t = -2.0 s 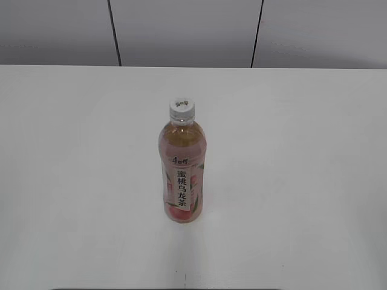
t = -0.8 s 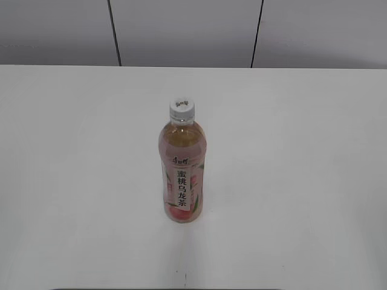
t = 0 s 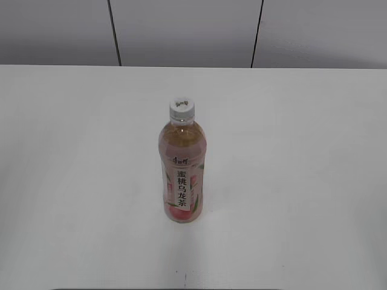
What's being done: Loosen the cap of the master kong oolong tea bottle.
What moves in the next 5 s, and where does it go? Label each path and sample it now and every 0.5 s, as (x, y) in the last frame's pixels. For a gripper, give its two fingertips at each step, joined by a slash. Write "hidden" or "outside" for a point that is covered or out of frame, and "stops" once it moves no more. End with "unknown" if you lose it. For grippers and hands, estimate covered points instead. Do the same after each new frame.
robot's left gripper: outside outside outside (21, 93)/(57, 97) (40, 108)/(72, 116) (71, 122)/(96, 134) (113, 165)/(130, 187) (135, 159)/(151, 187) (161, 153)/(176, 183) (171, 127)/(186, 153) (180, 124)/(195, 150)

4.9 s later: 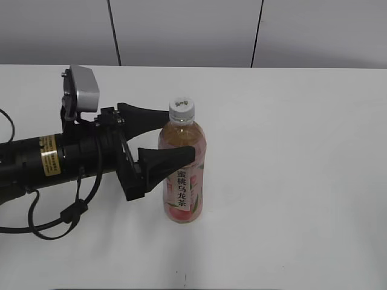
robot's left gripper: (176, 122)/(191, 148) (196, 119)/(213, 144) (196, 138)/(213, 161) (197, 137)/(210, 154) (197, 138)/(210, 155) (197, 137)/(210, 154) (197, 137)/(210, 154) (199, 139)/(211, 159) stops
robot's right gripper: outside outside outside outside outside outside outside outside outside outside (361, 89)/(376, 75)

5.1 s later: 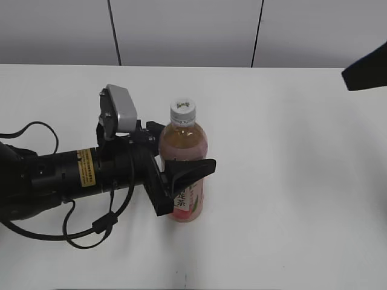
white bottle cap: (183, 109) (185, 114) stops
robot's right gripper: (346, 85)/(360, 72) (253, 74)/(267, 60) (185, 63)/(209, 52) (159, 69)/(193, 54) (169, 106)/(202, 91) (174, 115)/(201, 101) (170, 120)/(194, 109) (174, 120)/(189, 110) (184, 122)/(187, 106) (192, 123)/(179, 107) (197, 120)/(175, 110)

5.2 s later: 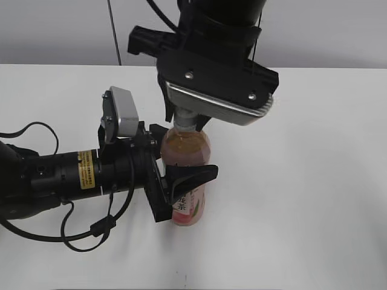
robot's right gripper: (198, 118)/(175, 112) (198, 116)/(175, 113) (195, 120)/(169, 112) (199, 129)/(162, 104) (175, 114)/(164, 75) (143, 108)/(172, 85) (156, 102)/(186, 84) (157, 101)/(186, 85) (157, 101)/(186, 85) (158, 101)/(186, 85) (162, 101)/(190, 84)

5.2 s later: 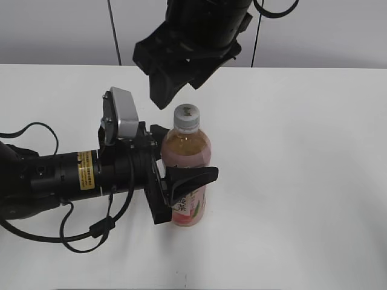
white bottle cap: (186, 116) (186, 116) (186, 116) (186, 116) (186, 116) (187, 117) (187, 117) (188, 118) (188, 116) (190, 108) (192, 98)
robot's right gripper: (162, 100)/(190, 84) (165, 98)/(192, 84) (171, 113)/(197, 100) (167, 116)/(196, 104) (176, 125)/(202, 113) (181, 125)/(195, 114) (188, 127)/(190, 110) (198, 125)/(182, 109) (199, 118)/(176, 112) (198, 112)/(175, 110) (200, 99)/(177, 96)

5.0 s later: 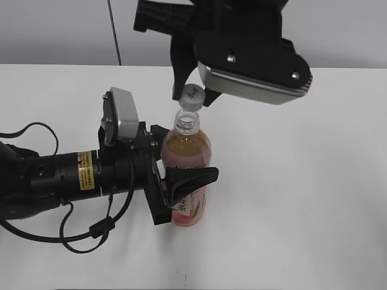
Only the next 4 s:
white bottle cap: (192, 97) (260, 111) (329, 125) (347, 163) (329, 189) (314, 197) stops
robot's left gripper: (205, 148)/(215, 171) (205, 148)/(215, 171) (205, 146)/(215, 169) (204, 146)/(215, 168) (204, 145)/(215, 168) (203, 145)/(214, 167) (203, 144)/(214, 166) (201, 141)/(215, 170) (201, 116)/(217, 146)
robot's right gripper: (201, 97)/(178, 92) (274, 64)/(260, 49) (340, 98)/(351, 89) (351, 197)/(364, 190) (329, 206)/(358, 194) outside outside outside outside

